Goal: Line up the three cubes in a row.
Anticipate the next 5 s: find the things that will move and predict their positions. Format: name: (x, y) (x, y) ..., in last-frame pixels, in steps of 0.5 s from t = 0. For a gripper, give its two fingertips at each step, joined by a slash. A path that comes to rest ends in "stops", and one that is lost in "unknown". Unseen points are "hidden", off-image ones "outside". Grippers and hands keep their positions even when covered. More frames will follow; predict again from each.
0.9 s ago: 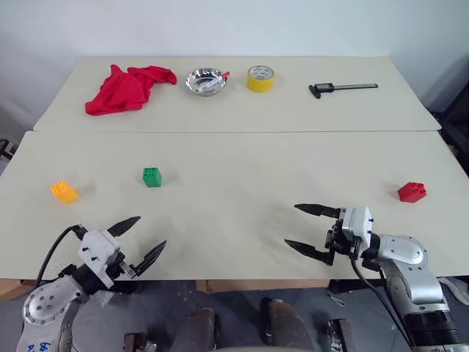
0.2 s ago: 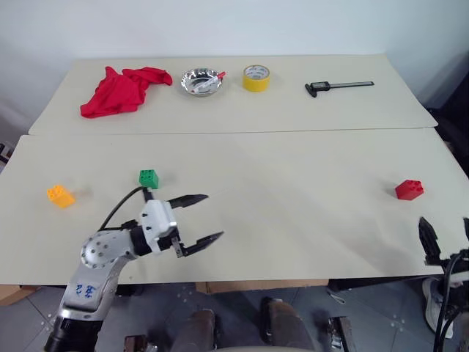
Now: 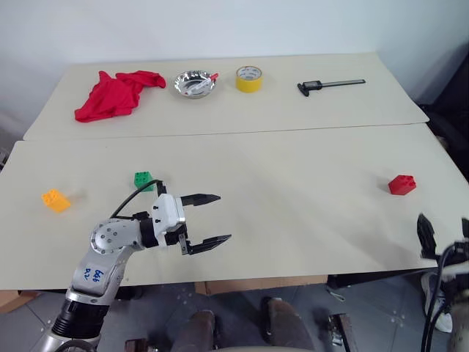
red cube: (402, 185) (411, 190) (385, 180) (309, 202) (279, 212) (282, 212) (282, 212) (282, 212) (284, 213) (281, 212) (276, 211)
green cube: (144, 181) (150, 178) (147, 180) (147, 180) (148, 179) (152, 177) (153, 177) (163, 178) (215, 188) (229, 202) (237, 213)
yellow-orange cube: (56, 200) (63, 194) (59, 198) (57, 197) (58, 196) (63, 193) (64, 192) (64, 193) (66, 192) (63, 193) (55, 198)
left gripper: (221, 197)/(232, 235) (221, 207)/(231, 244) (212, 204)/(224, 240) (198, 210)/(211, 243) (162, 209)/(185, 232) (104, 211)/(140, 215) (118, 191)/(149, 190) (153, 175)/(171, 177) (212, 176)/(219, 197) (224, 182)/(227, 208) (211, 176)/(216, 207)
right gripper: (421, 213)/(463, 217) (404, 177)/(432, 180) (374, 175)/(394, 172) (301, 208)/(307, 193) (277, 220)/(277, 193) (295, 208)/(300, 175) (299, 216)/(303, 180) (303, 225)/(306, 189) (322, 236)/(327, 199) (318, 238)/(324, 200) (307, 237)/(311, 197)

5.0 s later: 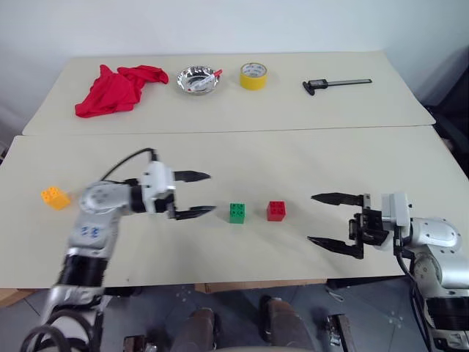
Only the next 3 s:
yellow-orange cube: (55, 198) (67, 190) (60, 193) (58, 195) (108, 191) (174, 205) (204, 215)
left gripper: (211, 176)/(216, 207) (44, 268)/(83, 261) (19, 220)/(61, 205) (41, 198)/(69, 190) (96, 189)/(114, 196) (168, 199)/(174, 214) (201, 206)/(202, 223)
right gripper: (307, 237)/(311, 197) (282, 236)/(280, 191) (276, 235)/(272, 191) (272, 233)/(270, 189) (283, 231)/(285, 190) (305, 242)/(310, 202) (315, 252)/(321, 211)

